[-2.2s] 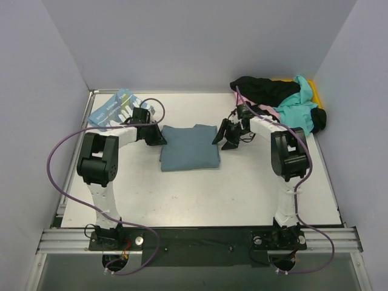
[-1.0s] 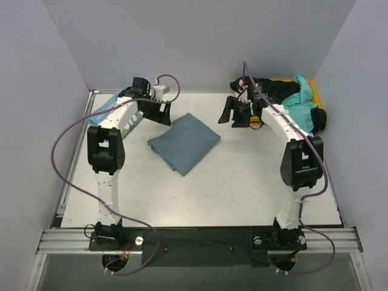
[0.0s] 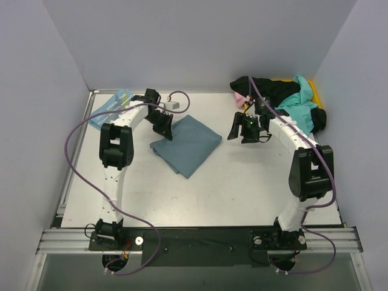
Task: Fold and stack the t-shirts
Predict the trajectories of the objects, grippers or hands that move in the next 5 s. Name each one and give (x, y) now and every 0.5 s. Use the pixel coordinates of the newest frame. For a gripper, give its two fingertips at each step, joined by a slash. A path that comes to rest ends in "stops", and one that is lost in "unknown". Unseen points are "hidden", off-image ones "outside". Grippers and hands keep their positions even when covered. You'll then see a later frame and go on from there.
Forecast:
folded slate-blue t-shirt: (187, 145) (166, 131) (145, 117) (130, 109) (119, 106) (113, 104) (106, 110) (103, 114) (102, 114) (101, 114) (99, 113)
light blue printed t-shirt: (118, 113) (118, 113) (117, 113) (115, 113) (109, 113) (109, 113) (107, 113) (105, 114) stops
robot's left gripper: (171, 139)/(171, 139) (148, 119)/(148, 119) (132, 98)/(132, 98) (114, 90)/(114, 90) (112, 89)/(112, 89) (101, 86)/(101, 86) (85, 99)/(86, 100) (86, 94)/(94, 96) (100, 93)/(100, 93) (99, 98)/(99, 98) (97, 101)/(97, 101)
robot's right gripper: (229, 139)/(241, 142) (236, 140)/(249, 144) (239, 143)/(252, 147) (240, 144)/(253, 148) (241, 144)/(253, 148) (241, 145)/(254, 150) (244, 146)/(257, 150) (244, 147)/(257, 151) (244, 148)/(257, 153) (247, 131)/(261, 135) (243, 131)/(257, 135)

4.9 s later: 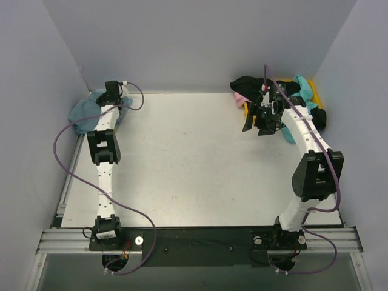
folded slate-blue t-shirt: (98, 113) (102, 114) (102, 114) (102, 114) (97, 112) (96, 112) (114, 118) (132, 125) (145, 129) (145, 129) (142, 130)
light blue printed t-shirt: (102, 113) (104, 114) (104, 114) (104, 114) hidden hidden hidden hidden (142, 126) (142, 126) (139, 126)
robot's left gripper: (97, 102)/(97, 102) (80, 95)/(80, 95) (79, 117)/(79, 117) (86, 97)/(91, 100) (117, 101)/(125, 107) (124, 110)/(124, 110) (152, 127)/(152, 127) (161, 127)/(170, 138) (107, 104)/(118, 107) (118, 123)/(121, 124) (112, 129)/(112, 129)
robot's right gripper: (244, 131)/(258, 134) (242, 133)/(257, 136) (243, 138)/(257, 141) (242, 141)/(256, 144) (242, 145)/(256, 147) (242, 146)/(256, 149) (241, 144)/(255, 147) (206, 123)/(217, 127) (172, 116)/(174, 117) (171, 128)/(173, 129) (173, 131)/(174, 132)

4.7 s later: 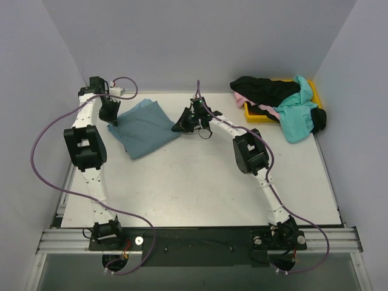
folded slate-blue t-shirt: (145, 129) (139, 131) (139, 131) (140, 132) (139, 131) (132, 124) (129, 123) (127, 123) (125, 124) (118, 122) (113, 120)
light blue printed t-shirt: (142, 126) (136, 127) (136, 127) (137, 128) (137, 128) (130, 122) (126, 121) (124, 122) (123, 122) hidden hidden
robot's left gripper: (116, 125)/(116, 125) (106, 126)/(113, 129) (129, 99)/(138, 104) (143, 107)/(152, 110) (145, 108)/(145, 108) (124, 95)/(124, 95) (105, 98)/(112, 100) (110, 92)/(111, 92) (118, 130)/(118, 130) (102, 120)/(102, 120) (96, 109)/(102, 112)
robot's right gripper: (172, 129)/(173, 130) (175, 131)/(177, 133) (201, 125)/(206, 127) (211, 144)/(217, 146) (215, 143)/(220, 145) (217, 142)/(223, 144) (218, 142)/(224, 144) (219, 145)/(225, 147) (220, 147)/(226, 149) (222, 145)/(228, 147) (232, 139)/(238, 141)

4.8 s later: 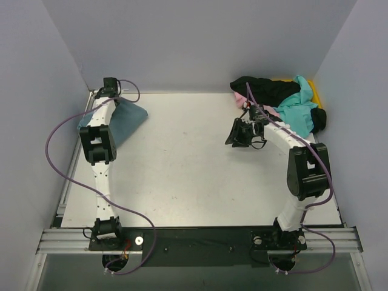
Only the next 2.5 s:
robot's left gripper: (98, 114)/(98, 114) (110, 95)/(126, 103) (128, 159)/(143, 166) (118, 165)/(136, 169) (117, 162)/(135, 166) unknown
robot's right gripper: (226, 143)/(232, 146) (251, 144)/(264, 149) (262, 165)/(280, 172) stops

